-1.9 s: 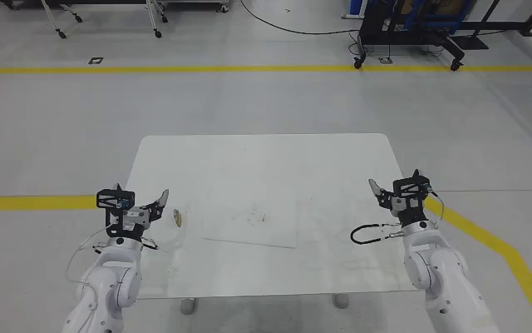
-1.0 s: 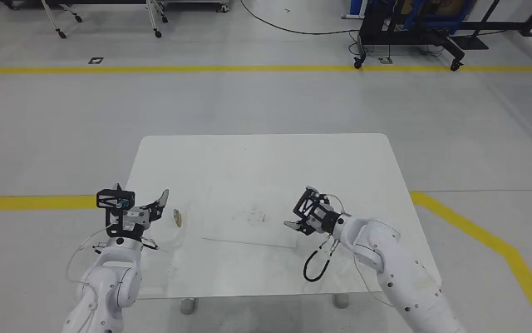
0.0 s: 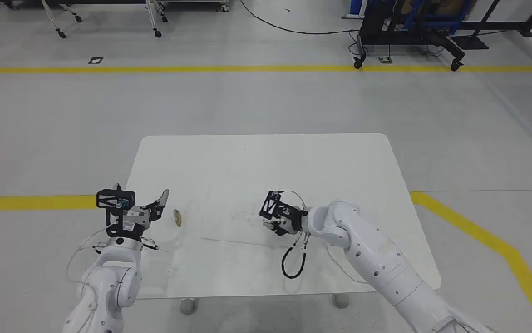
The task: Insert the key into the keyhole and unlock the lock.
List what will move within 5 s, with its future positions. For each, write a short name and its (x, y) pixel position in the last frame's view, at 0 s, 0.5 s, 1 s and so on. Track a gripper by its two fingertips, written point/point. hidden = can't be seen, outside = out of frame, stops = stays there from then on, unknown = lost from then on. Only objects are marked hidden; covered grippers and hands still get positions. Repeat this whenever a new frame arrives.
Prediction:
small silver key: (263, 218) (263, 218) (265, 218) (265, 215) (264, 211) (268, 197) (273, 195) (257, 193) (248, 189) (244, 183) (245, 181)
robot's left gripper: (116, 186)/(170, 191) (116, 186)/(170, 191) (116, 186)/(170, 191) (116, 186)/(170, 191) (116, 186)/(170, 191) (116, 186)/(170, 191) (116, 186)/(170, 191) (170, 179)/(183, 170) (222, 178)/(233, 172) (234, 181)/(240, 179) (238, 183)/(242, 182)
robot's right gripper: (263, 226)/(270, 211) (260, 221)/(267, 210) (259, 219)/(266, 212) (265, 212)/(266, 212) (265, 209)/(265, 208) (272, 196)/(272, 196) (278, 193)/(278, 193) (262, 191)/(262, 191) (244, 190)/(244, 190) (248, 182)/(248, 182) (249, 180)/(249, 180)

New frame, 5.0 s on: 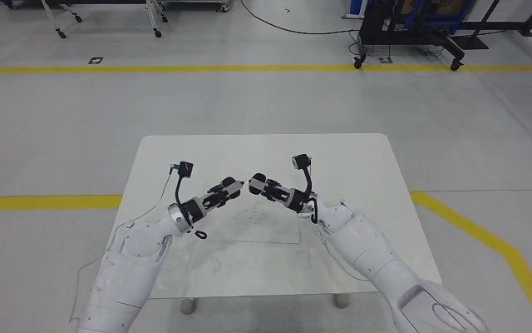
small silver key: (245, 181) (244, 181) (244, 183) (244, 185) (245, 190) (246, 191) (245, 194) (249, 190) stops
robot's left gripper: (238, 183)/(242, 182) (240, 183)/(242, 182) (239, 181)/(239, 181) (240, 185)/(240, 185) (244, 190)/(244, 190) (241, 187)/(241, 187) (240, 186)/(242, 187) (178, 163)/(195, 170) (156, 211)/(197, 233) (165, 210)/(194, 220) (177, 210)/(178, 210)
robot's right gripper: (249, 180)/(249, 180) (247, 180)/(247, 180) (247, 182)/(247, 181) (250, 184)/(249, 183) (246, 186)/(245, 185) (246, 188)/(246, 188) (245, 194)/(245, 194) (250, 190)/(250, 190) stops

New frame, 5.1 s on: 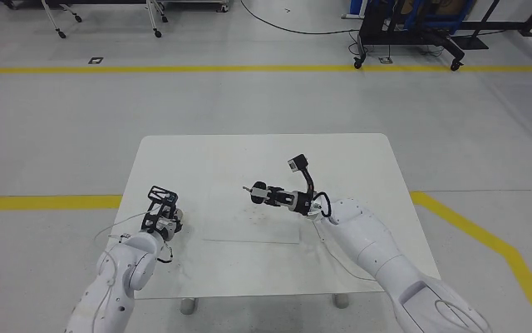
small silver key: (249, 190) (249, 190) (249, 190) (252, 174) (252, 166) (248, 165) (244, 168) (241, 171) stops
brass padlock: (177, 216) (175, 211) (201, 185) (225, 197) (240, 185) (239, 175) (234, 169) (229, 162) stops
robot's left gripper: (177, 210)/(178, 210) (172, 206)/(173, 206) (200, 177)/(200, 177) (217, 186)/(218, 186) (247, 174)/(247, 174) (243, 169)/(243, 168) (242, 164)/(242, 164) (233, 155)/(233, 154) stops
robot's right gripper: (250, 190)/(250, 190) (250, 190)/(250, 190) (250, 190)/(250, 190) (255, 174)/(255, 174) (253, 165)/(253, 165) (245, 170)/(245, 170) (252, 162)/(252, 162) (241, 171)/(241, 171) stops

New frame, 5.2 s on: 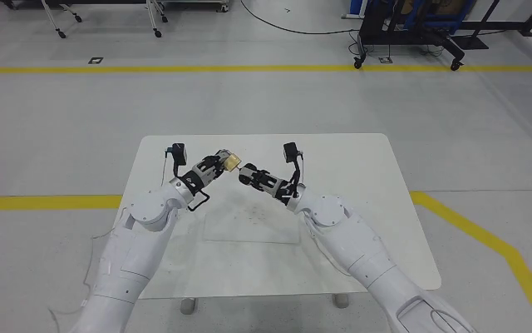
robot's right gripper: (240, 169)/(240, 169) (238, 166)/(239, 167) (237, 165)/(238, 168) (237, 166)/(237, 167) (247, 156)/(249, 167) (237, 165)/(237, 166) (238, 164)/(238, 164) stops

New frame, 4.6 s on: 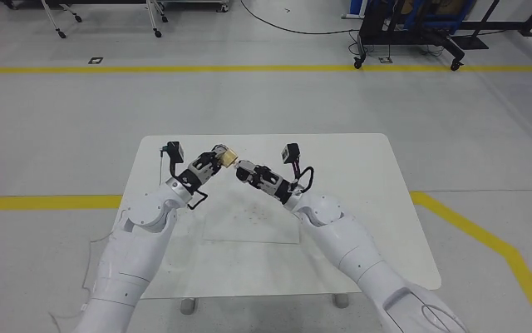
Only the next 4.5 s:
small silver key: (235, 164) (238, 163) (241, 162) (244, 162) (240, 166) (236, 175) (242, 172) (250, 178) (261, 199) (269, 216)
brass padlock: (226, 156) (229, 155) (231, 154) (233, 152) (231, 157) (230, 161) (236, 160) (243, 169) (253, 196) (260, 216)
robot's left gripper: (228, 147)/(228, 146) (230, 147)/(230, 147) (233, 147)/(233, 147) (231, 146)/(231, 146) (232, 146)/(232, 146) (233, 147)/(233, 147) (237, 151)/(237, 151) (237, 160)/(237, 150) (216, 153)/(214, 138) (217, 156)/(218, 141)
robot's right gripper: (240, 160)/(238, 166) (238, 163)/(237, 164) (243, 160)/(242, 160) (246, 159)/(246, 160) (251, 153)/(236, 167) (240, 160)/(232, 170) (236, 167)/(236, 167) (247, 163)/(247, 163) (261, 191)/(261, 191) (260, 193)/(273, 210)

